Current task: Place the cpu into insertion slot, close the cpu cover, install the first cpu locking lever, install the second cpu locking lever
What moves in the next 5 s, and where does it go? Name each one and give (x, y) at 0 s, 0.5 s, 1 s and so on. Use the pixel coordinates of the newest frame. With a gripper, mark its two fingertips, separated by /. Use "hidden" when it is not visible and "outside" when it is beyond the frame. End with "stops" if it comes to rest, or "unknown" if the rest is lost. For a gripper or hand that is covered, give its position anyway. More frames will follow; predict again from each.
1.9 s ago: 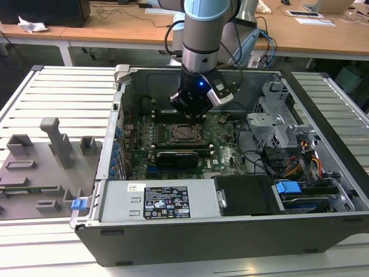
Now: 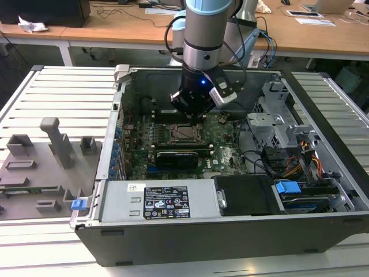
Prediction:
gripper: (193, 124)/(193, 124) (193, 124)/(193, 124) (194, 128)/(194, 128) (195, 128)/(194, 128) (195, 129)/(194, 129) (195, 130)/(194, 130) (194, 130)/(194, 130) (194, 130)/(193, 130) (193, 132)/(193, 132) stops

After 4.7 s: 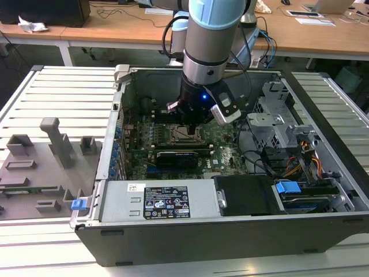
metal cpu locking lever: (182, 133) (182, 134) (182, 134) (181, 134) (179, 135) (177, 135) (176, 136) stops
gripper: (191, 133)/(191, 133) (191, 133)/(190, 133) (190, 133)/(190, 133) (189, 134)/(189, 134) (184, 136)/(184, 136) (182, 139)/(181, 139) (180, 140)/(180, 140) (177, 140)/(177, 140) stops

